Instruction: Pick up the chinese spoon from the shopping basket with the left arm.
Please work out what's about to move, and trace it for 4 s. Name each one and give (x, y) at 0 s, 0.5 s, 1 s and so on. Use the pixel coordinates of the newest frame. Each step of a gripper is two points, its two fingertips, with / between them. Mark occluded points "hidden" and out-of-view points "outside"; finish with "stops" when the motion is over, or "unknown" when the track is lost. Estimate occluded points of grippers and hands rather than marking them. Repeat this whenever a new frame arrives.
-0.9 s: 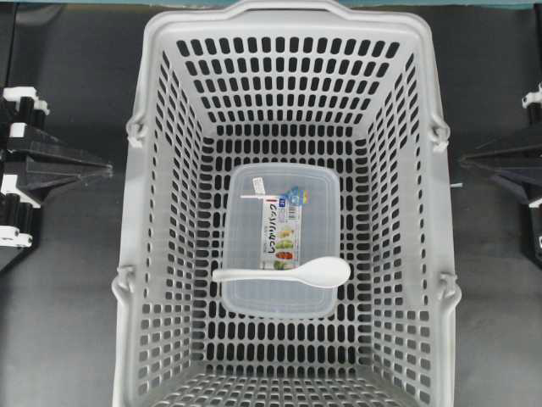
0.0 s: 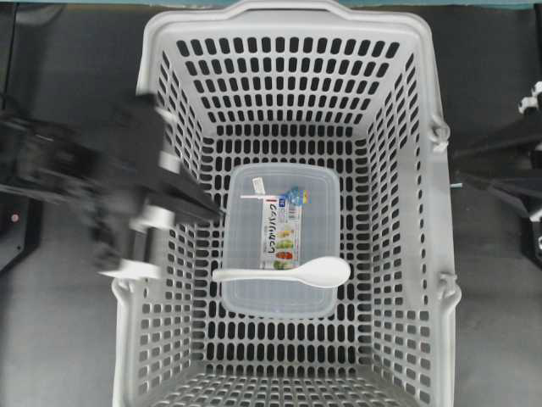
white chinese spoon: (292, 273) (292, 273) (292, 273) (294, 270) (297, 264) (301, 257) (303, 252) stops
robot's left gripper: (219, 211)/(218, 217) (282, 248)/(281, 255) (285, 233)/(278, 295) (283, 239)/(278, 297) (283, 263)/(282, 277) (297, 251)/(296, 267) (294, 229)/(293, 247) (294, 232)/(294, 250) (295, 235)/(294, 253)
robot's right gripper: (464, 182)/(462, 145) (469, 195)/(464, 129) (471, 195)/(465, 130) (471, 196)/(465, 130) (471, 196)/(465, 130) (475, 193)/(469, 128) (477, 193)/(472, 127) (483, 192)/(477, 126) (492, 189)/(486, 122)

